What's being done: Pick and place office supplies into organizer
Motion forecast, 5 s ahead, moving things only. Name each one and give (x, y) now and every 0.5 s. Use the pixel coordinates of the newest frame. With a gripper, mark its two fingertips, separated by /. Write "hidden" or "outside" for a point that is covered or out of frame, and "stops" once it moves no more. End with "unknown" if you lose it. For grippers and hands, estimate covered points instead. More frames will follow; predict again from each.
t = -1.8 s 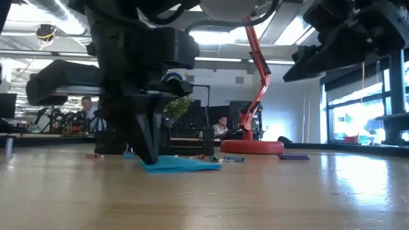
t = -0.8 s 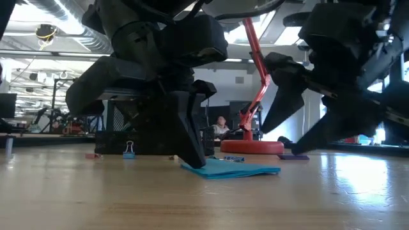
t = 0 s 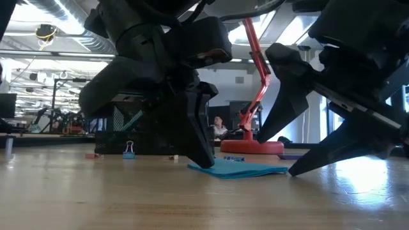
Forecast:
teal sticky note pad: (235, 169) (239, 169) (239, 165) (239, 161) (236, 160) (234, 160) (232, 158) (230, 150) (224, 144) (218, 137) (215, 134)
robot's left gripper: (199, 180)/(199, 180) (214, 174)/(214, 174) (213, 175)/(213, 175) (214, 175)/(214, 175) (214, 175)/(214, 175) (212, 176)/(212, 176) (214, 173)/(213, 174) (213, 129)/(207, 135) (193, 125)/(187, 135) (188, 143)/(185, 157) (191, 136)/(194, 148)
robot's right gripper: (290, 173)/(260, 142) (279, 176)/(255, 145) (269, 166)/(251, 137) (263, 167)/(247, 144) (259, 164)/(249, 151) (258, 163)/(252, 154) (257, 161)/(254, 157) (255, 157)/(252, 153) (241, 141)/(239, 137) (228, 124)/(226, 121) (226, 122)/(225, 122)

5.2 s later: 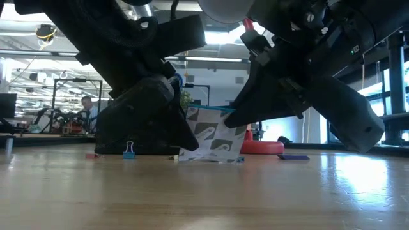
teal sticky note pad: (214, 134) (214, 133) (215, 103) (204, 95) (192, 106) (189, 118) (188, 126) (187, 132) (186, 133) (184, 134) (183, 138)
robot's left gripper: (193, 138)/(195, 147) (194, 143)/(194, 143) (196, 127)/(196, 127) (187, 90)/(187, 90) (179, 111)/(179, 111) (174, 117)/(173, 117) (177, 122)/(176, 123) (180, 119)/(175, 125) (184, 118)/(179, 124) (177, 123)/(170, 129) (174, 121)/(167, 126)
robot's right gripper: (226, 123)/(226, 123) (230, 128)/(229, 126) (253, 113)/(243, 101) (300, 80)/(288, 77) (288, 59)/(281, 60) (283, 71)/(278, 69) (279, 74)/(276, 72) stops

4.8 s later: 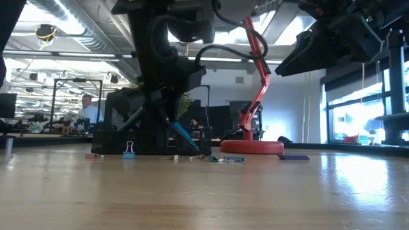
teal sticky note pad: (183, 135) (182, 143) (181, 149) stops
robot's left gripper: (171, 124)/(165, 129) (172, 123)/(165, 127) (172, 125)/(166, 128) (189, 108)/(184, 112) (200, 86)/(197, 85) (187, 87)/(185, 85) (188, 76)/(187, 73) (189, 77)/(188, 75) (184, 88)/(183, 87) stops
robot's right gripper: (280, 74)/(276, 73) (280, 74)/(276, 73) (280, 74)/(276, 73) (280, 74)/(276, 73) (292, 78)/(283, 79) (296, 81)/(287, 83) (292, 80)/(282, 82) (290, 101)/(283, 102) (293, 137)/(285, 135) (299, 160)/(290, 158) (297, 167)/(290, 166)

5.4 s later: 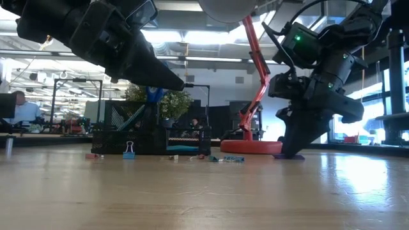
small purple pad: (289, 157) (262, 122) (235, 88) (225, 68) (218, 59) (213, 52) (207, 55) (201, 65) (198, 64) stops
robot's left gripper: (184, 88)/(182, 87) (187, 66)/(185, 65) (164, 73)/(162, 72) (170, 65)/(163, 75) (186, 48)/(180, 60) (194, 49)/(188, 62) (198, 43)/(193, 55) (199, 42)/(193, 53) (194, 53)/(188, 63) (193, 55)/(188, 64) (192, 58)/(190, 61)
robot's right gripper: (293, 166)/(291, 166) (275, 145)/(272, 145) (224, 79)/(222, 80) (223, 63)/(221, 66) (216, 53)/(215, 57) (212, 49)/(211, 52) (207, 43)/(206, 47) (198, 62)/(197, 65) (195, 60)/(195, 63) stops

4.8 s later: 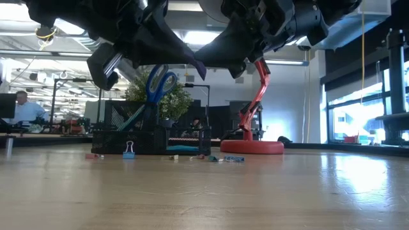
small purple pad: (196, 64) (196, 64) (197, 64) (172, 84) (147, 103) (137, 118) (130, 130) (129, 135) hidden hidden hidden
robot's left gripper: (192, 58)/(190, 61) (192, 57)/(191, 59) (192, 57)/(191, 59) (178, 81)/(178, 82) (144, 96)/(144, 96) (130, 103)/(130, 103) (127, 125)/(127, 126) (127, 124)/(127, 126) (133, 117)/(132, 121) (136, 111)/(131, 110) (137, 133)/(133, 134)
robot's right gripper: (194, 58)/(194, 61) (194, 57)/(194, 60) (203, 65)/(200, 71) (259, 79)/(249, 89) (264, 84)/(254, 93) (263, 83)/(252, 92) stops

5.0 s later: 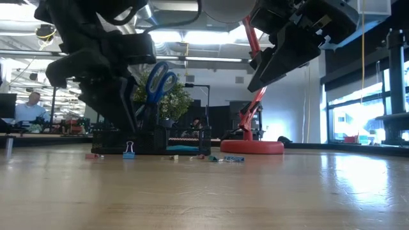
blue binder clip: (129, 152) (129, 152) (129, 152) (130, 152) (130, 137) (130, 117) (129, 126) hidden hidden hidden hidden
robot's left gripper: (137, 133)/(133, 134) (134, 145)/(130, 147) (131, 153)/(129, 155) (130, 154)/(130, 154) (131, 141)/(131, 141) (132, 117)/(132, 117) (129, 125)/(129, 126) (127, 128)/(127, 131) (131, 119)/(130, 119) (140, 101)/(139, 95) (147, 88)/(150, 70)
robot's right gripper: (261, 81)/(250, 90) (260, 80)/(249, 89) (261, 80)/(249, 89) (261, 80)/(249, 89) (260, 80)/(249, 89) (260, 80)/(249, 89) (261, 80)/(249, 89) (261, 81)/(249, 89) (283, 98)/(268, 104) (278, 91)/(268, 94) (286, 99)/(279, 102)

